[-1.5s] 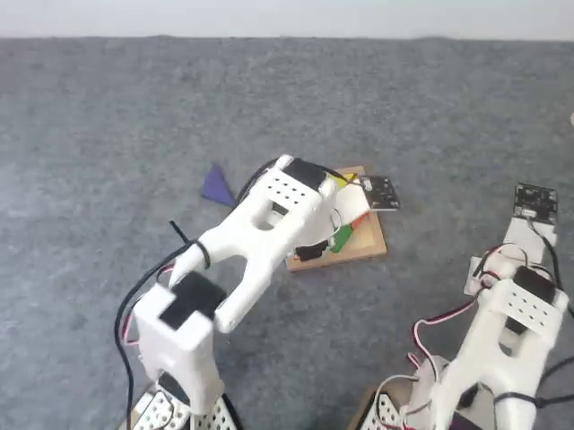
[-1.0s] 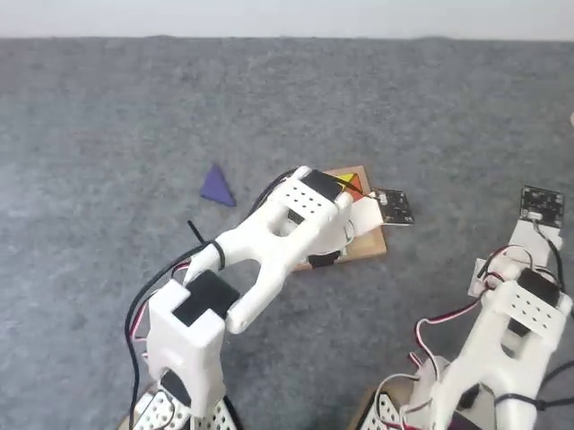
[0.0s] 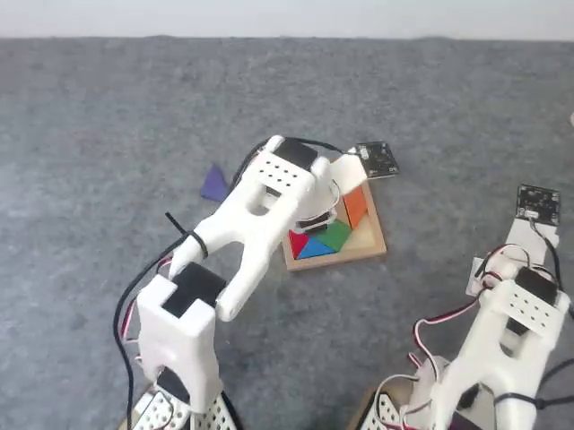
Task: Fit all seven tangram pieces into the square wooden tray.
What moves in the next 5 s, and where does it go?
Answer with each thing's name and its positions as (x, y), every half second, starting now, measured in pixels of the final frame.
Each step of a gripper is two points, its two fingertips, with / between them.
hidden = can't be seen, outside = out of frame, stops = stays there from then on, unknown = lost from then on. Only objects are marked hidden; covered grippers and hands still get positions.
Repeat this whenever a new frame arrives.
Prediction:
purple triangle piece: (217, 187) (215, 188) (213, 188) (208, 206) (198, 242) (193, 259) (193, 259) (196, 254) (197, 255) (199, 262) (200, 271)
left gripper: (304, 216)/(313, 234) (260, 202)/(277, 215) (216, 189)/(241, 196) (197, 191)/(222, 198) (189, 207)/(210, 218) (181, 238)/(217, 255) (177, 266)/(211, 280) (178, 252)/(212, 266) (183, 248)/(215, 260) (189, 248)/(216, 260) (190, 257)/(217, 269)
right gripper: (506, 277)/(491, 272) (494, 272)/(479, 269) (483, 268)/(467, 265) (479, 266)/(462, 263) stops

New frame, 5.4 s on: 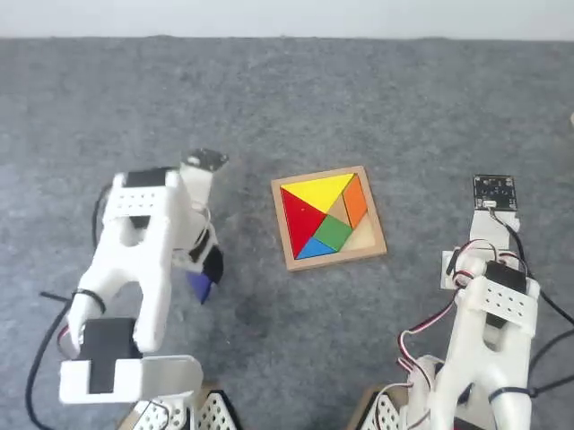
purple triangle piece: (199, 278) (200, 278) (204, 279) (214, 275) (218, 273) (218, 273) (218, 272) (220, 270) (229, 262) (240, 242) (242, 237)
left gripper: (187, 268)/(217, 282) (187, 271)/(220, 287) (192, 271)/(220, 286) (202, 264)/(226, 277) (203, 264)/(228, 280) (201, 270)/(228, 288) (202, 270)/(229, 289) (205, 269)/(229, 286) (213, 264)/(232, 282) (231, 232)/(252, 245) (233, 223)/(250, 238)

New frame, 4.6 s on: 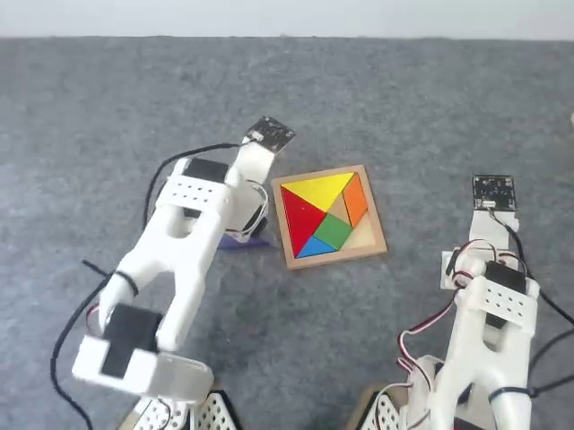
purple triangle piece: (242, 237) (242, 237) (242, 237) (244, 237) (274, 227) (320, 216) (314, 210) (308, 205) (305, 203) (300, 207) (288, 208)
square wooden tangram tray: (328, 218) (328, 218) (328, 218) (328, 218) (336, 214) (368, 200) stops
left gripper: (235, 224)/(257, 236) (233, 223)/(248, 238) (231, 221)/(239, 241) (234, 229)/(243, 255) (244, 221)/(252, 236) (286, 212)/(293, 228) (285, 201)/(297, 213) (284, 189)/(300, 199) (287, 183)/(309, 195) (290, 192)/(314, 209) (282, 199)/(302, 214)

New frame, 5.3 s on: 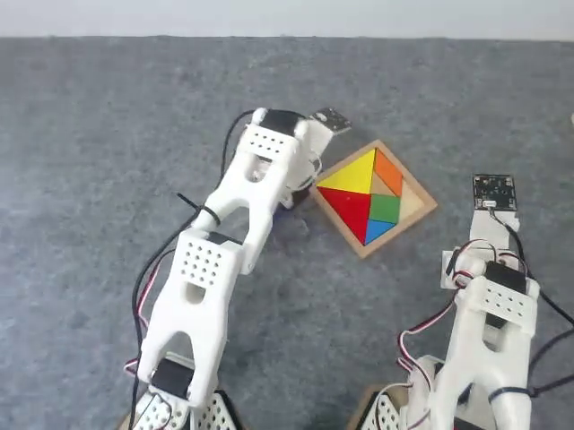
purple triangle piece: (280, 204) (275, 210) (273, 213) (276, 210) (277, 202) (277, 202) (277, 202) (276, 204) (276, 205) (277, 205) (288, 187)
left gripper: (277, 193)/(293, 205) (267, 210)/(290, 226) (261, 221)/(285, 239) (262, 222)/(278, 238) (253, 209)/(267, 221) (166, 201)/(205, 199) (149, 232)/(186, 226) stops
right gripper: (476, 265)/(460, 262) (476, 265)/(460, 262) (475, 264)/(458, 261) (473, 264)/(456, 261) (472, 263)/(456, 261) (413, 224)/(396, 228) (300, 197)/(287, 214) (286, 192)/(286, 219) (278, 192)/(283, 220) (278, 192)/(283, 217) (293, 174)/(285, 194)

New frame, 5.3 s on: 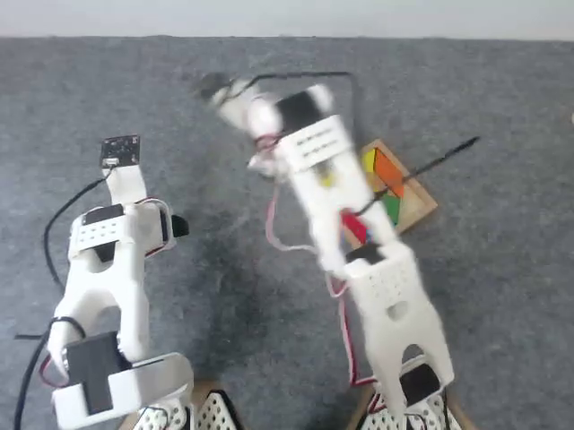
purple triangle piece: (296, 173) (393, 187) (409, 196) (408, 195) (409, 196) stops
left gripper: (152, 233)/(188, 228) (157, 232)/(194, 227) (157, 233)/(195, 229) (158, 233)/(196, 229) (158, 233)/(196, 229) (158, 233)/(196, 229) (158, 233)/(196, 229) (159, 232)/(196, 229) (160, 231)/(196, 228) (166, 237)/(196, 235) (173, 242)/(195, 243)
right gripper: (305, 161)/(287, 177) (405, 176)/(380, 179) (421, 186)/(394, 187) (419, 187)/(392, 188) (421, 187)/(394, 189) (422, 188)/(395, 190) (429, 188)/(404, 190) (437, 188)/(416, 190) (446, 188)/(428, 189) (444, 216)/(426, 217) (441, 244)/(425, 245)

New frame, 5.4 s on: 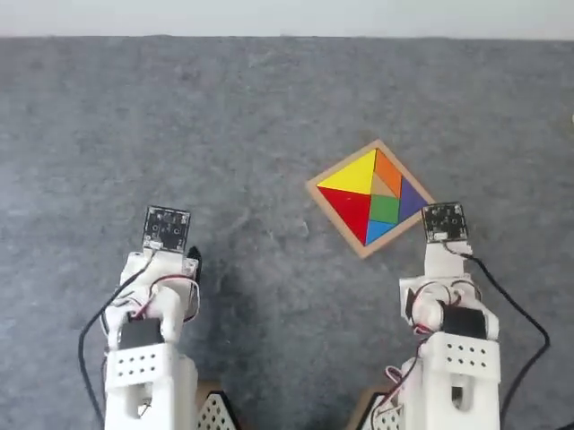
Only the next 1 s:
left gripper: (178, 246)/(195, 248) (180, 262)/(197, 265) (182, 272)/(199, 275)
right gripper: (439, 266)/(423, 268) (436, 277)/(420, 278) (435, 279)/(419, 281)

